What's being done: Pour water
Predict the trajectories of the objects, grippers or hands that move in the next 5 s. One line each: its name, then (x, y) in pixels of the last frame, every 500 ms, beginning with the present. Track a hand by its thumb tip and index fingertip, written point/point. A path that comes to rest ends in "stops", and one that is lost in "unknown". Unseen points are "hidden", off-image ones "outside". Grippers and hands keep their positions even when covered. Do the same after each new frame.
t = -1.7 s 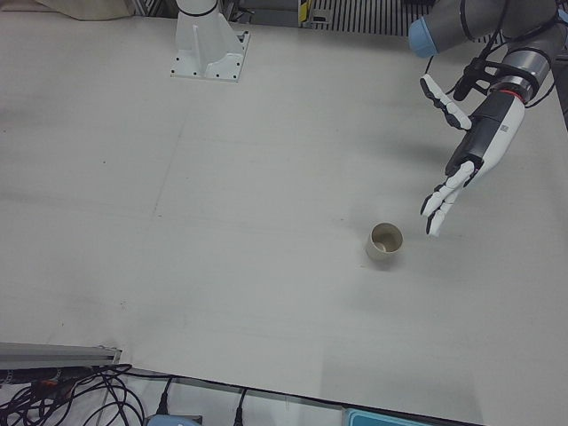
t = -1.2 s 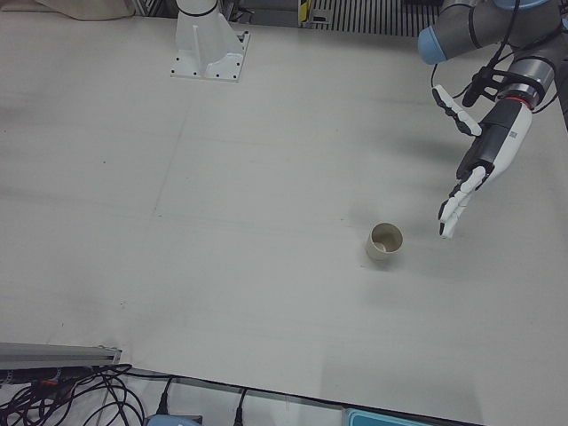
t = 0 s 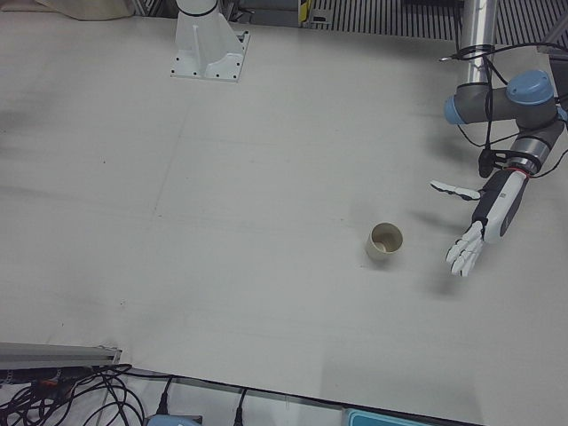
white and black five-fingered robot hand: (432, 184)/(448, 260) (412, 193)/(421, 273) (396, 201)/(400, 283) (398, 205)/(407, 283) (393, 208)/(402, 283) (385, 209)/(391, 283) (376, 210)/(380, 283) (374, 210)/(374, 266) (373, 214)/(370, 252) (372, 227)/(369, 252) (373, 230)/(368, 252)

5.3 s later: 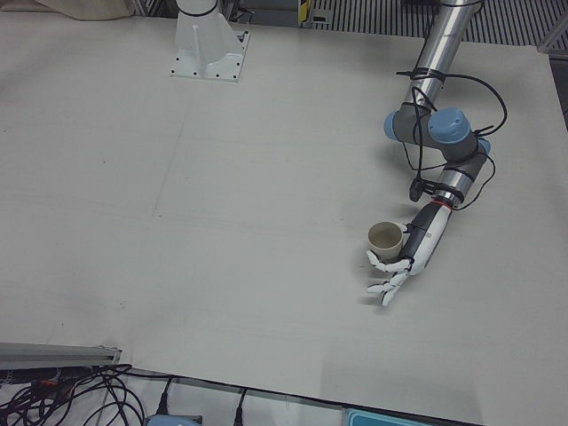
beige cup: (385, 241) (386, 239) (387, 238) (388, 238) (389, 238) (390, 239) (390, 238) (371, 231) (322, 214) (223, 185) (159, 166)
white and black five-fingered robot hand: (375, 230)/(367, 252) (375, 229)/(368, 251) (376, 228)/(369, 250) (376, 227)/(369, 249) (377, 227)/(370, 250) (379, 227)/(372, 250) (379, 226)/(371, 250) (361, 219)/(352, 242) (314, 202)/(303, 225) (218, 175)/(205, 197) (155, 156)/(141, 179)

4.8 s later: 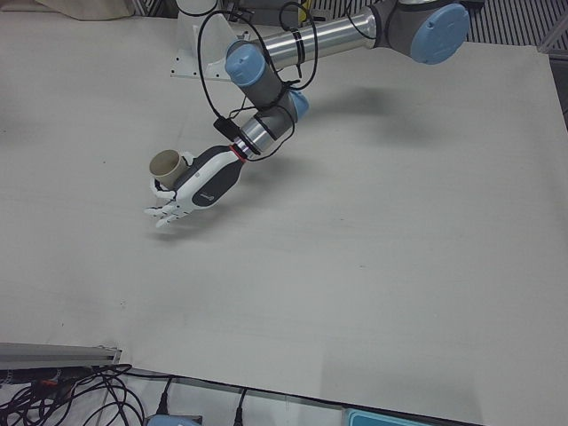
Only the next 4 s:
beige cup: (169, 170) (147, 162) (124, 154) (107, 148) (194, 171) (272, 191) (319, 198) (366, 204) (379, 208)
white and black five-fingered robot hand: (165, 160)/(152, 182) (143, 152)/(129, 176) (121, 144)/(106, 169) (103, 137)/(88, 164) (188, 159)/(175, 183) (264, 178)/(252, 199) (312, 183)/(299, 205) (360, 189)/(346, 212) (371, 193)/(359, 216)

